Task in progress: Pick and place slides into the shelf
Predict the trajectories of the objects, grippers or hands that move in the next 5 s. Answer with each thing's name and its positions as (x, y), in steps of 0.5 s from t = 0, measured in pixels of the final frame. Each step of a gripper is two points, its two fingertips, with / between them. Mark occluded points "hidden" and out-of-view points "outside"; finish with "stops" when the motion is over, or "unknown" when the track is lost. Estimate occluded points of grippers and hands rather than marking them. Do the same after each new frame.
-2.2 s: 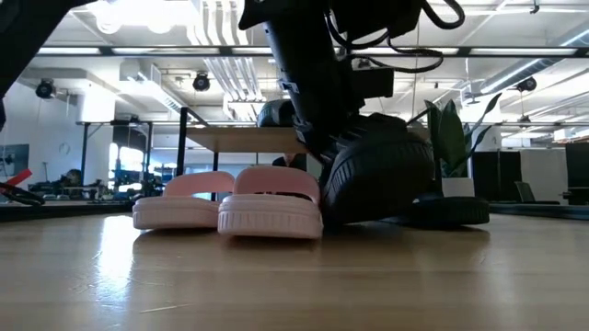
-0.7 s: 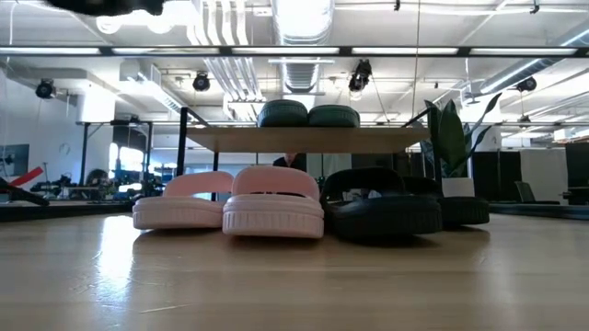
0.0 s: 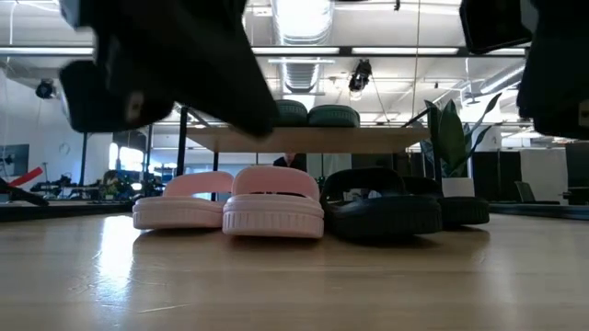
pink slide sandal: (185, 201) (185, 201) (185, 201) (185, 201) (185, 201) (185, 201) (186, 201) (187, 201) (196, 201) stops
black slide sandal: (378, 206) (378, 206) (376, 206) (371, 205) (350, 203) stops
robot's left gripper: (267, 123)/(269, 119) (275, 220)/(277, 219) (298, 148)/(300, 147) (219, 116)/(220, 115) (105, 194)/(106, 194) (112, 230)/(114, 230) (118, 217)/(120, 217) (120, 171)/(122, 169) (155, 228)/(157, 227) (170, 191)/(171, 190) (132, 154)/(132, 152)
robot's right gripper: (521, 109)/(521, 110) (425, 165)/(425, 166) (425, 202)/(426, 202) (428, 213)/(428, 213) (376, 204)/(377, 204) (395, 170)/(396, 170) (431, 148)/(432, 148) (329, 140)/(329, 141) (321, 122)/(322, 123) (322, 116)/(322, 117) (274, 164)/(275, 165)

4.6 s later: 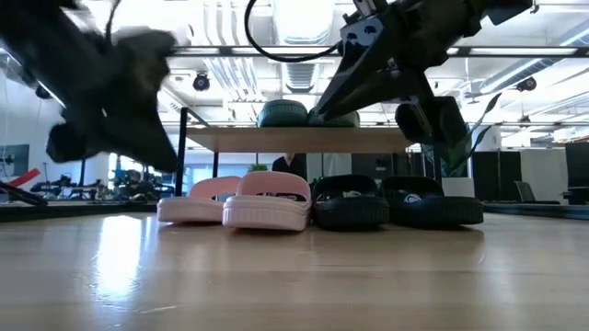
black slide sandal: (429, 203) (428, 203) (423, 203) (423, 203) (421, 203) (408, 202) (401, 202) stops
robot's left gripper: (174, 170)/(175, 169) (133, 153)/(133, 152) (135, 149)/(136, 147) (138, 155)/(138, 153) (148, 150)/(149, 149) (152, 152)/(153, 151) (177, 156)/(178, 155) (208, 219)/(209, 218) (216, 215)/(217, 215) (254, 185)/(254, 184) (283, 219)/(283, 218)
robot's right gripper: (322, 117)/(323, 118) (263, 179)/(264, 180) (258, 198)/(258, 199) (246, 168)/(246, 168) (421, 200)/(421, 200) (456, 221)/(456, 221) (423, 196)/(423, 196) (369, 154)/(370, 154) (346, 190)/(346, 190) (352, 210)/(352, 210) (336, 184)/(336, 184)

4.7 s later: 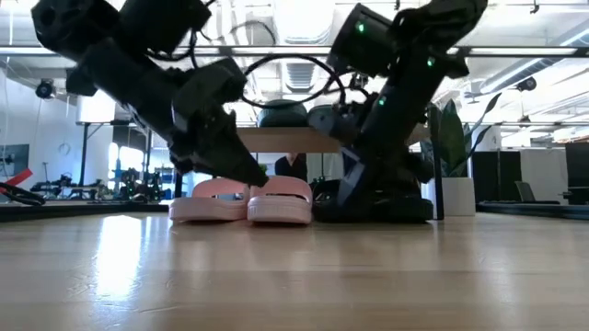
robot's left gripper: (263, 183)/(264, 182) (289, 215)/(290, 216) (293, 205)/(294, 205) (296, 181)/(296, 181) (248, 197)/(249, 197) (207, 223)/(207, 223) (206, 215)/(207, 216) (226, 220)/(226, 221) (188, 112)/(188, 110) (180, 161)/(180, 160) (188, 202)/(189, 202)
robot's right gripper: (343, 207)/(344, 207) (335, 165)/(336, 166) (353, 152)/(354, 153) (425, 182)/(426, 182) (432, 221)/(433, 221) (421, 210)/(421, 210) (401, 193)/(402, 193) (350, 100)/(351, 100) (359, 26)/(359, 26) (374, 57)/(374, 57) (377, 61)/(377, 62)

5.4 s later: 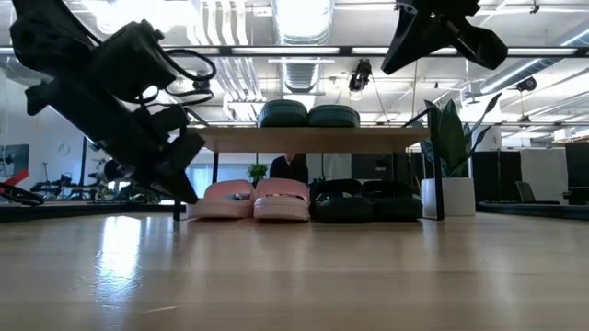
robot's left gripper: (194, 200)/(195, 200) (235, 183)/(236, 182) (291, 194)/(291, 194) (284, 200)/(285, 201) (291, 174)/(292, 174) (235, 174)/(236, 174) (220, 177)/(220, 177) (221, 175)/(222, 175) (221, 175)/(222, 175) (240, 156)/(241, 156) (255, 25)/(254, 24)
robot's right gripper: (385, 72)/(385, 72) (385, 72)/(385, 72) (386, 70)/(386, 71) (387, 71)/(387, 71) (403, 131)/(404, 132) (358, 192)/(358, 192) (347, 199)/(347, 199) (390, 209)/(391, 209) (405, 211)/(406, 211) (399, 177)/(399, 177) (379, 73)/(379, 73)

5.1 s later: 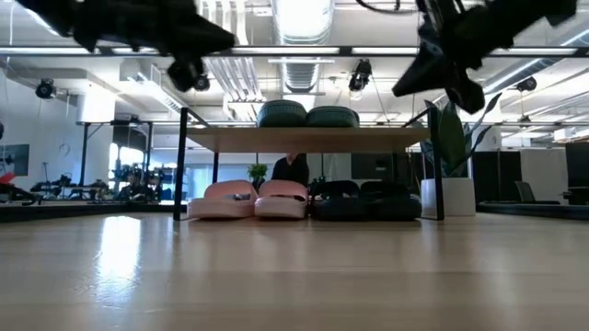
robot's left gripper: (238, 38)/(237, 36) (156, 65)/(156, 64) (131, 69)/(132, 68) (154, 104)/(154, 103) (155, 111)/(155, 110) (156, 111)/(156, 109) (156, 113)/(156, 111) stops
robot's right gripper: (392, 91)/(392, 91) (440, 110)/(440, 110) (459, 126)/(459, 126) (440, 128)/(440, 128) (446, 145)/(446, 145) (449, 140)/(449, 140) (452, 85)/(452, 85) (455, 87)/(455, 87) (482, 40)/(482, 40) (498, 44)/(498, 44) (498, 45)/(498, 45)

